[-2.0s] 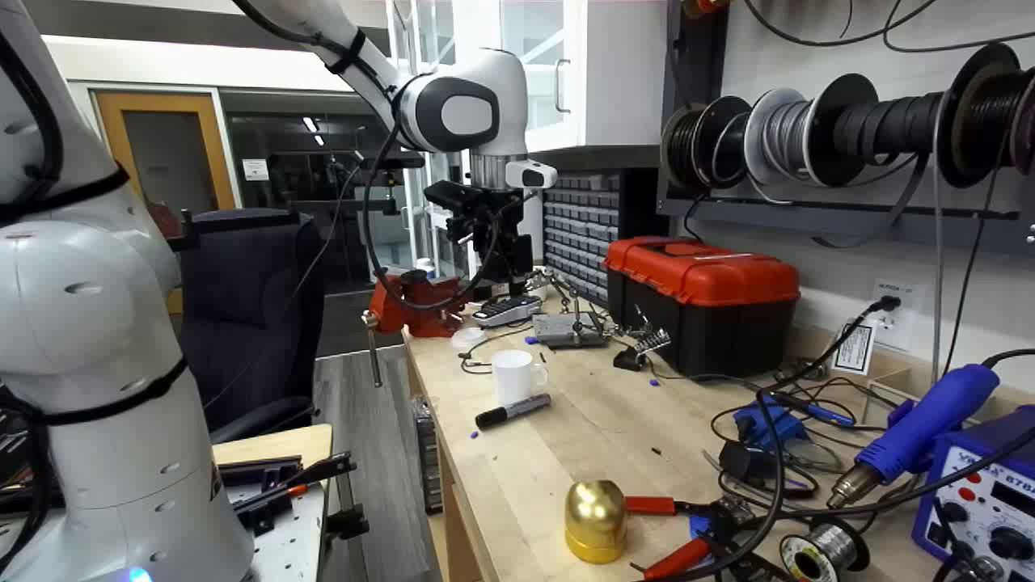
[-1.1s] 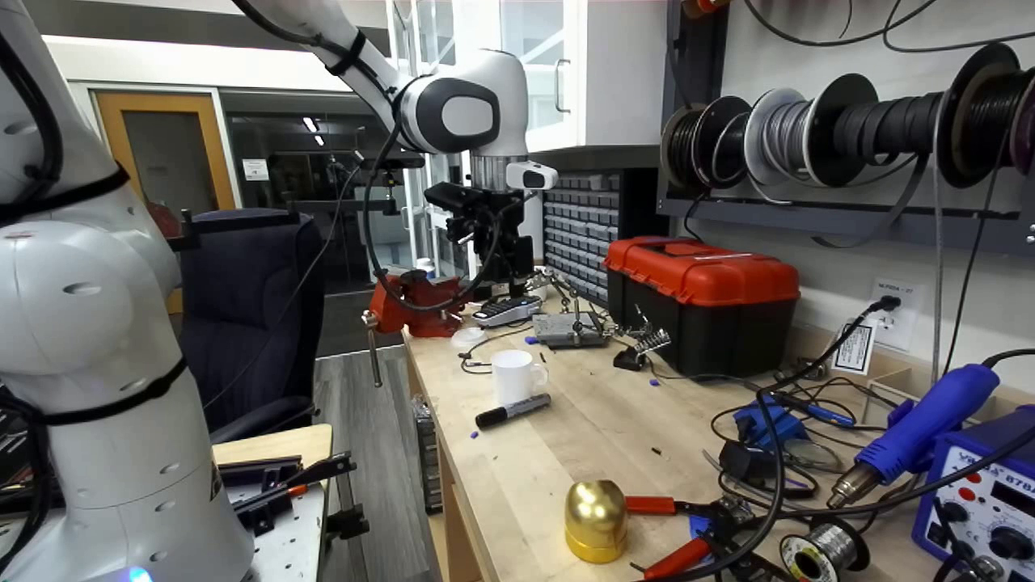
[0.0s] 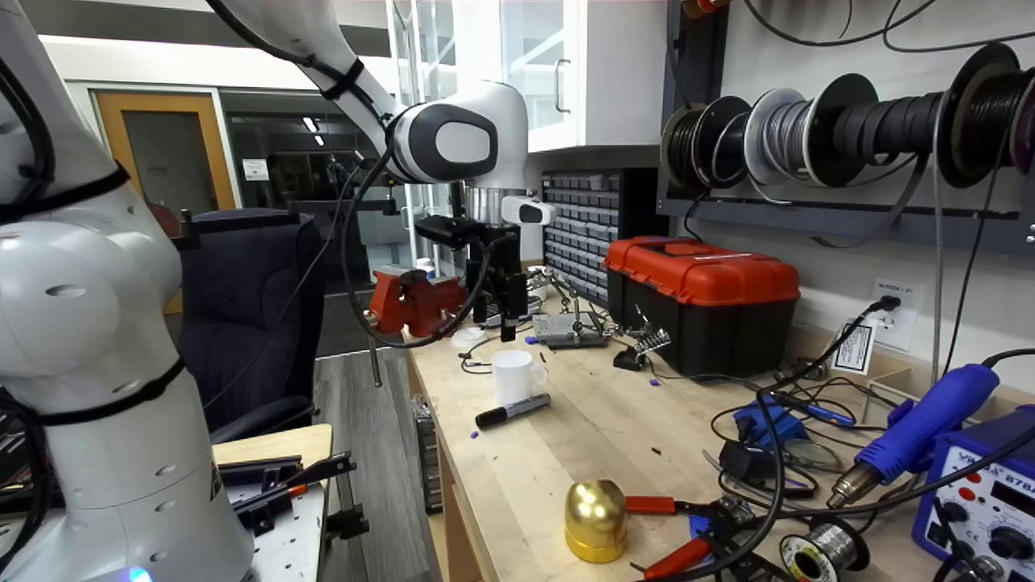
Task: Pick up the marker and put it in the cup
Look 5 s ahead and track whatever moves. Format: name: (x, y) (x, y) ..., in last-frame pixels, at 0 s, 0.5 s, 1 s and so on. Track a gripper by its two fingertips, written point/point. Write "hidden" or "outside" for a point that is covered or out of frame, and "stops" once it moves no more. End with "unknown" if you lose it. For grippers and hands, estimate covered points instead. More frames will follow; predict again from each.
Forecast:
gripper: (508, 339)/(482, 322) (497, 349)/(471, 331) (490, 353)/(465, 336) (492, 366)/(466, 347) (501, 380)/(474, 361) (502, 396)/(475, 376) (505, 406)/(475, 385) (500, 415)/(470, 393) (496, 422)/(466, 399) (494, 432)/(463, 409) (512, 428)/(480, 407)

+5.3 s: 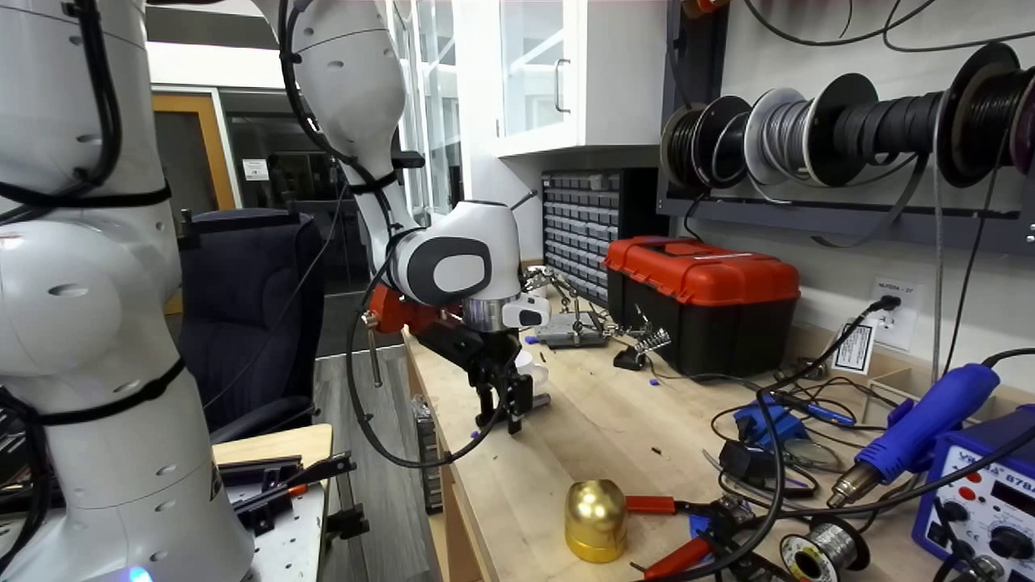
black and grey marker: (513, 411) (515, 411) (522, 412) (533, 403) (544, 367) (536, 341) (522, 325) (500, 323) (489, 321) (496, 317) (502, 318)
gripper: (514, 429)/(488, 411) (508, 426)/(498, 418) (512, 428)/(503, 422) (524, 416)/(514, 411) (537, 380)/(527, 376) (530, 347)/(521, 343) (512, 334)/(504, 329) (484, 326)/(476, 320) (473, 327)/(465, 321) (485, 315)/(477, 309) (494, 319)/(485, 313)

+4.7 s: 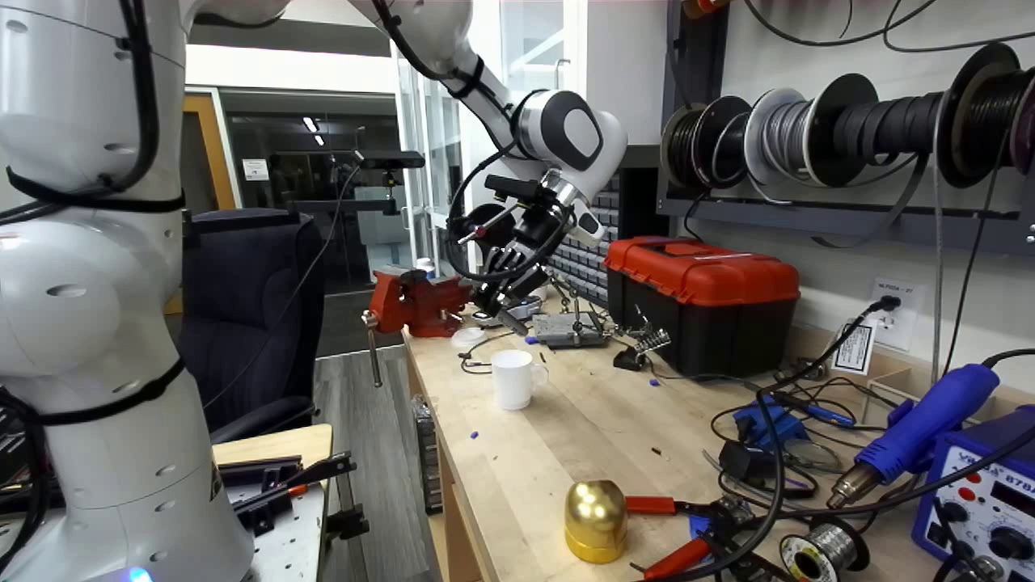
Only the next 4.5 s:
black and grey marker: (501, 315) (503, 320) (504, 326) (504, 329) (499, 326) (490, 331) (485, 339) (492, 352) (500, 362) (500, 362)
gripper: (489, 315)/(481, 309) (495, 322)/(487, 316) (494, 324)/(486, 319) (495, 325)/(487, 319) (488, 321)/(481, 315) (477, 327)/(471, 320) (475, 333)/(469, 327) (480, 341)/(470, 331) (500, 346)/(480, 327) (539, 339)/(510, 326)

